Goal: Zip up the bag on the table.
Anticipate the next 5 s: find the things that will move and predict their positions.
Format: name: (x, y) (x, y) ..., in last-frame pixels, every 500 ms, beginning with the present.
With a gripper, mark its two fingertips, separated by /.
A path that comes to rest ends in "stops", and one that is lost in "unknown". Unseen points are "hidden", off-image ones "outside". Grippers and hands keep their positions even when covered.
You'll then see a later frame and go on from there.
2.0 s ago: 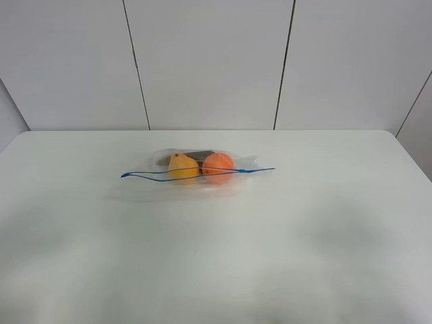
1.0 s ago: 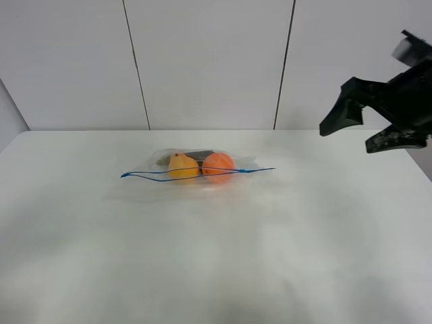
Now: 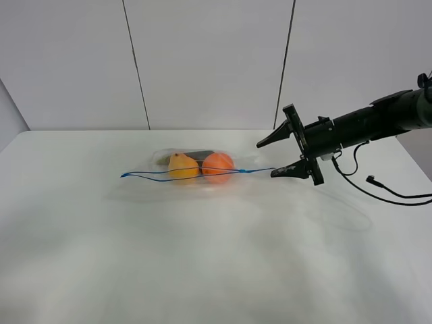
left gripper: outside outside outside outside outside outside outside outside (60, 113)/(41, 78) (155, 148)/(138, 119) (227, 176)/(217, 156)
right gripper: (257, 146)/(271, 175) (250, 153)/(260, 172) (253, 159)/(257, 167) (254, 163)/(257, 167) (252, 164)/(254, 169) (248, 164)/(251, 169) (248, 163)/(251, 169) (248, 162)/(250, 168) stops

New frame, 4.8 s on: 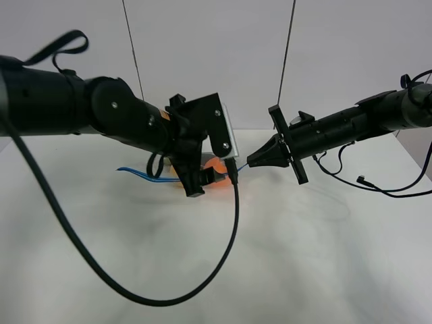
clear zip bag with fruit: (196, 169) (196, 169) (196, 169) (196, 168) (196, 167) (194, 165) (193, 163) (192, 161) (191, 160) (193, 161) (196, 164)
left gripper: (225, 177)/(215, 154) (231, 176)/(223, 160) (237, 175)/(232, 165) (238, 173)/(235, 168) (236, 171)/(235, 170) (217, 164)/(216, 163) (189, 157)/(188, 155) (153, 148)/(152, 146) (130, 144)/(129, 142) (122, 144)/(120, 142) (106, 150)/(101, 142)

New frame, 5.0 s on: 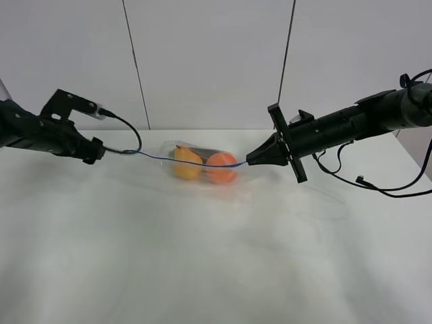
left gripper: (106, 150)/(101, 142) (97, 150)/(69, 152) (88, 168)/(44, 173) (68, 199)/(19, 202) (51, 212)/(0, 215) outside outside outside outside outside outside
right gripper: (246, 158)/(248, 164) (246, 158)/(248, 164) (246, 158)/(248, 164) (246, 159)/(248, 165) (246, 159)/(248, 165) (246, 159)/(248, 165) (246, 159)/(248, 166) (244, 156)/(255, 173) (275, 155)/(299, 167) (320, 155)/(356, 155) (350, 177)/(395, 175)

